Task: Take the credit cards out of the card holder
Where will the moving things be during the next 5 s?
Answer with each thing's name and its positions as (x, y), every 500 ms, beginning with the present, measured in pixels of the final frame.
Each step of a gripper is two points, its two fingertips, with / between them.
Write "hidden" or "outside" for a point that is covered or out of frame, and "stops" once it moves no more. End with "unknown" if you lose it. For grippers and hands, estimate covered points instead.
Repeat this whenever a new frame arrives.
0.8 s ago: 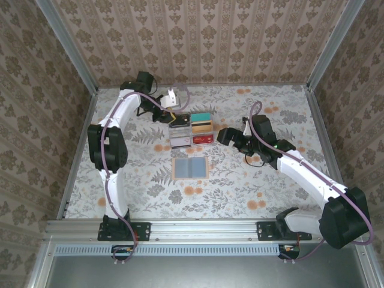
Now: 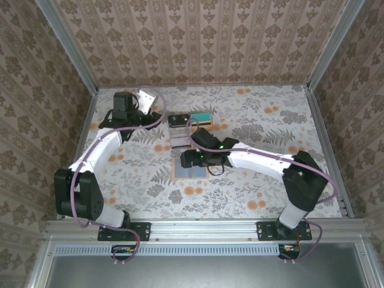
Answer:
robot's left gripper: (150, 110)/(160, 115) (132, 132)/(148, 132) (116, 140)/(137, 135) (117, 141)/(137, 136) (117, 141)/(137, 136) (100, 131)/(123, 123) (100, 138)/(122, 132) (113, 133)/(135, 133) (115, 134)/(136, 134) stops
robot's right gripper: (185, 161)/(202, 159) (177, 169)/(193, 165) (175, 172)/(192, 167) (180, 170)/(191, 167) (177, 167)/(190, 164) (193, 133)/(215, 131) (260, 127)/(284, 133) (267, 135)/(289, 138) (260, 131)/(281, 132) stops

